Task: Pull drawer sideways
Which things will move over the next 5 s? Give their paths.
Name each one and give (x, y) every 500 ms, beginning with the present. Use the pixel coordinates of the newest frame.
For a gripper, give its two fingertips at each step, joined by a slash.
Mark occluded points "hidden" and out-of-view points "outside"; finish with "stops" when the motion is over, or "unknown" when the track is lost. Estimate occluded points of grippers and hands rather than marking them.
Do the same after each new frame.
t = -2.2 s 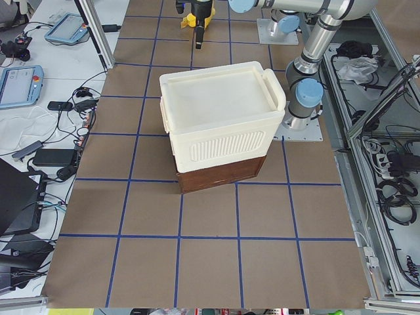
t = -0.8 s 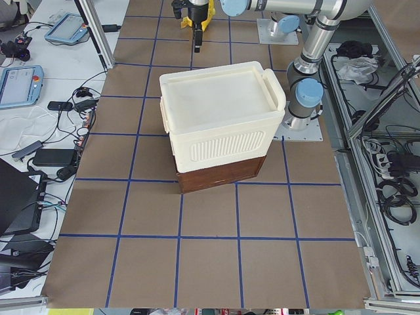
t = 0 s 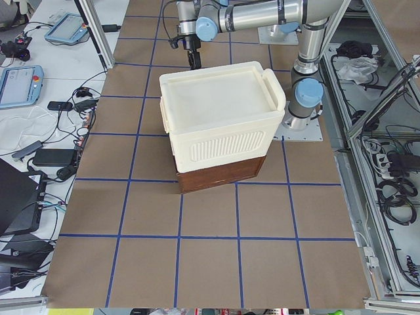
black gripper: (197, 76)/(194, 70) (197, 85)/(195, 79) (197, 94)/(195, 89) (198, 99)/(196, 93) (198, 102)/(195, 96) (196, 105)/(194, 99) (195, 107)/(193, 101) (195, 108)/(193, 102) (195, 108)/(193, 102) (194, 106)/(193, 102) (193, 104)/(192, 101)

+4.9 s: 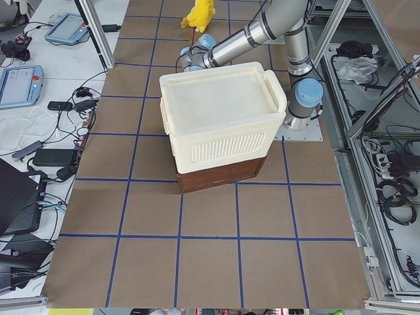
black gripper: (193, 104)/(192, 102) (193, 103)/(192, 101) (193, 102)/(192, 100) (193, 101)/(192, 99) (192, 99)/(192, 96) (192, 97)/(191, 94) (191, 94)/(190, 91) (191, 92)/(189, 89) (190, 91)/(189, 87) (190, 91)/(188, 85) (190, 82)/(189, 76)

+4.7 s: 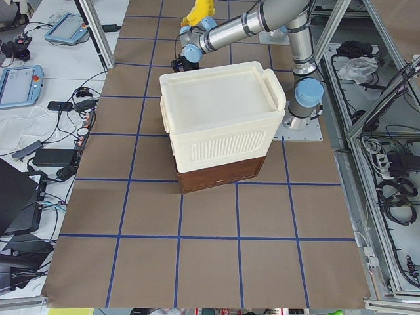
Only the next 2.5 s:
black gripper: (190, 91)/(188, 85) (190, 75)/(189, 69) (192, 59)/(191, 54) (199, 43)/(198, 38) (200, 42)/(200, 37) (198, 47)/(199, 42)

